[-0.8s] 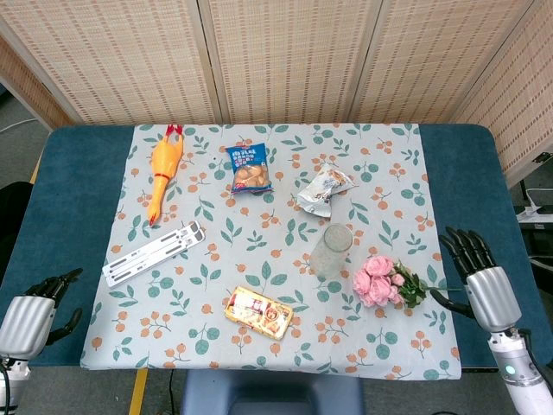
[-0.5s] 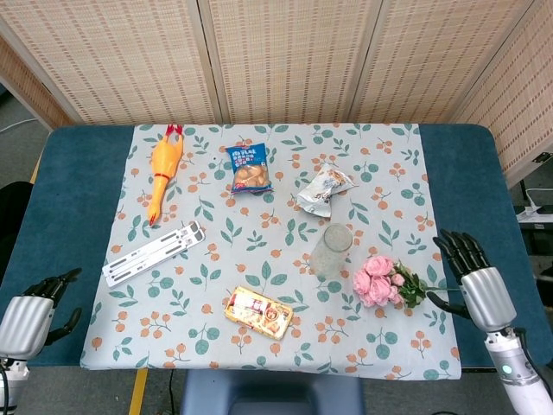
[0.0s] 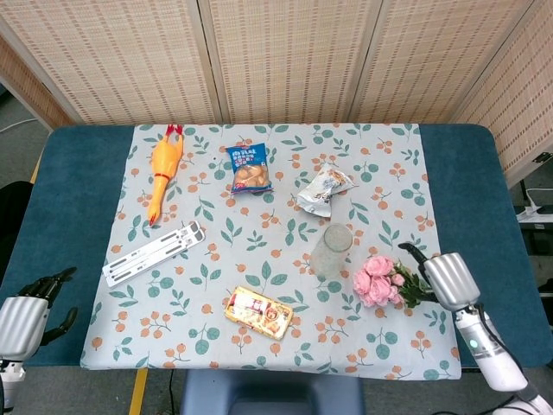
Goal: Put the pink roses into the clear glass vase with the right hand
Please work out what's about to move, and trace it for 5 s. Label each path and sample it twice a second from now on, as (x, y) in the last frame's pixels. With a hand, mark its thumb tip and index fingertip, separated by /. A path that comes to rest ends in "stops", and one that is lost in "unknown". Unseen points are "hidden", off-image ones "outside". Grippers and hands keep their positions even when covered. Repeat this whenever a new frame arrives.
pink rose bouquet: (391, 283) (389, 284) (389, 280) (395, 274) (410, 265) (338, 253) (318, 248) (314, 237) (316, 225) (335, 217) (336, 222)
right robot hand: (416, 297)/(399, 246) (386, 303)/(374, 259) (392, 296)/(379, 255) (404, 288)/(391, 248) (427, 282)/(409, 232) (359, 267)/(333, 218) (340, 262)/(312, 213) (336, 249)/(307, 202) (338, 236)/(310, 191) (354, 233)/(326, 183) (355, 243)/(331, 179)

